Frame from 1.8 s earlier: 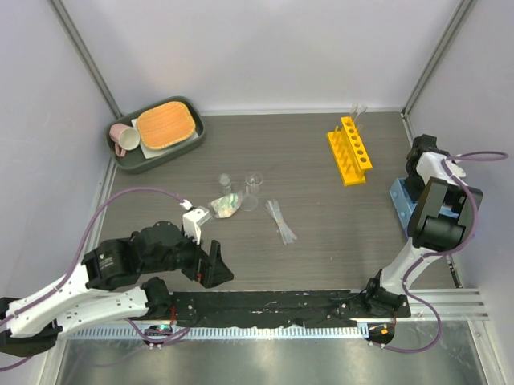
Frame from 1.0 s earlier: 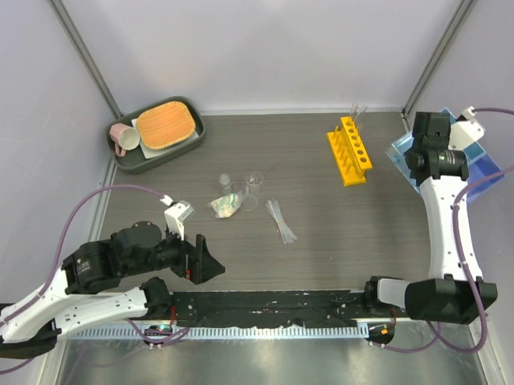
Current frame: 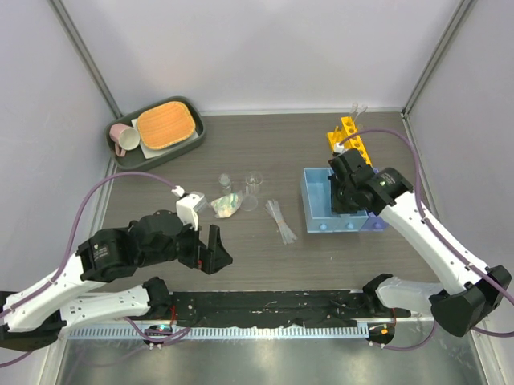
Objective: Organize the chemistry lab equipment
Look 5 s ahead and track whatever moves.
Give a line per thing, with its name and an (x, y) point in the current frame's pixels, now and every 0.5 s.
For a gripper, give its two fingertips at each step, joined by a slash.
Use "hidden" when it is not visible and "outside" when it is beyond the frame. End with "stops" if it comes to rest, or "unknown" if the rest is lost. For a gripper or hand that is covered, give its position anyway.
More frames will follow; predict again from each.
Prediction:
blue three-compartment organizer: (344, 201) (347, 218) (335, 214) (310, 205) (293, 203) (296, 211) stops
bundle of clear pipettes: (280, 222) (280, 222) (278, 223) (270, 225) (257, 228) stops
robot's right gripper: (335, 208)/(336, 208) (336, 229)/(337, 229) (325, 224)/(326, 224) (297, 215)/(298, 215) (281, 215)/(286, 215) (275, 211)/(288, 208) (254, 196)/(267, 193) (244, 191)/(256, 187) (243, 193)/(252, 190) (244, 190)/(246, 190) (246, 187)/(248, 186)

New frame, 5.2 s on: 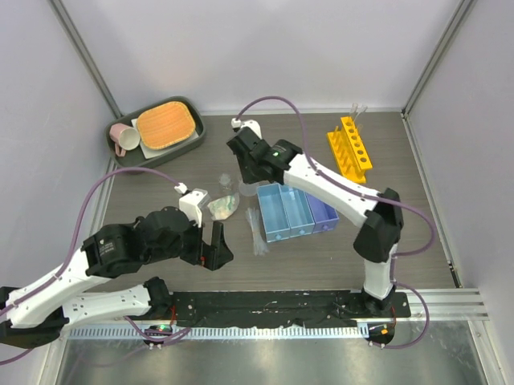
clear round dish: (248, 188) hidden hidden hidden hidden hidden (276, 220) stops
robot's left gripper: (206, 245)/(232, 255) (208, 244)/(235, 254) (209, 244)/(235, 254) (207, 245)/(232, 255) (204, 246)/(230, 255) (197, 244)/(224, 252) stops
robot's right gripper: (249, 175)/(252, 175) (282, 186)/(285, 185) (283, 199)/(285, 199) (276, 206)/(279, 205) (274, 213)/(276, 212) (277, 221)/(279, 220) (268, 215)/(281, 211) (237, 183)/(252, 178) (226, 179)/(241, 174) (234, 170)/(250, 166) (251, 181)/(265, 178)

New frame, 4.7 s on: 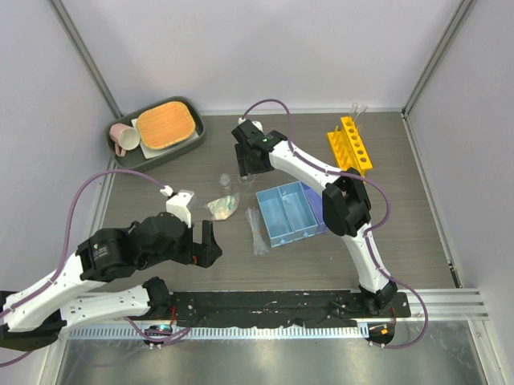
clear glass beaker: (246, 180) (247, 180) (257, 182) (287, 188) (316, 194) (320, 199) (324, 205) (323, 211) (321, 213) stops
robot's right gripper: (245, 174)/(261, 171) (254, 181)/(260, 180) (257, 178)/(258, 177) (290, 165)/(291, 165) (324, 195)/(325, 195) (325, 200)/(326, 200) (333, 202)/(334, 202) (331, 211)/(332, 211) (326, 215)/(329, 215) (324, 212)/(331, 212) (324, 186)/(332, 187)

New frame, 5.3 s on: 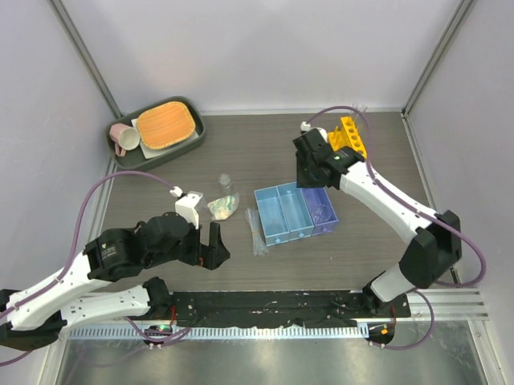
small glass bottle: (226, 184) (226, 184) (226, 184) (226, 184) (226, 184) (226, 184) (226, 184) (231, 181) (259, 177) (298, 180) (311, 187)
robot's left gripper: (202, 245)/(229, 253) (200, 245)/(227, 254) (197, 247)/(225, 254) (192, 249)/(219, 256) (191, 249)/(218, 255) (190, 249)/(217, 255) (190, 248)/(217, 254) (190, 248)/(217, 254) (191, 248)/(218, 254) (196, 246)/(223, 253) (198, 246)/(225, 254)
robot's right gripper: (300, 184)/(309, 183) (255, 174)/(268, 173) (218, 179)/(240, 172) (215, 190)/(236, 179) (219, 193)/(239, 181) (220, 191)/(236, 182) (222, 190)/(233, 183) (227, 186)/(239, 179) (252, 174)/(266, 167) (298, 178)/(312, 174) (306, 186)/(321, 184)

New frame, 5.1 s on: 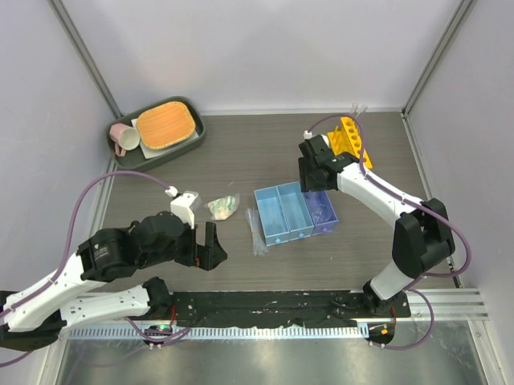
robot's right gripper: (307, 188)/(322, 186) (308, 192)/(323, 191) (309, 194)/(323, 193) (308, 197)/(322, 197) (308, 196)/(322, 196) (306, 195)/(322, 195) (306, 188)/(323, 188) (269, 169)/(288, 165) (224, 209)/(240, 201) (205, 208)/(219, 201) (211, 206)/(226, 199)

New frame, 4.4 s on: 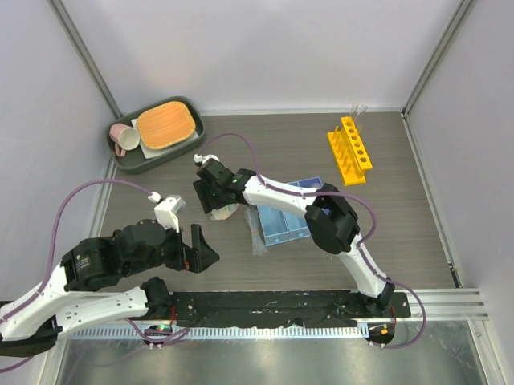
small plastic bag of items: (223, 207) (225, 209) (227, 211) (226, 213) (229, 190) (263, 200) (267, 204) (269, 213) (268, 213) (267, 211) hidden
robot's right gripper: (205, 208)/(220, 201) (211, 207)/(226, 199) (218, 210)/(225, 206) (220, 210)/(220, 210) (222, 182)/(222, 182) (258, 191)/(259, 191) (260, 197)/(260, 197) (263, 209)/(264, 209) (260, 207)/(270, 203) (241, 190)/(254, 184) (226, 215)/(241, 207)

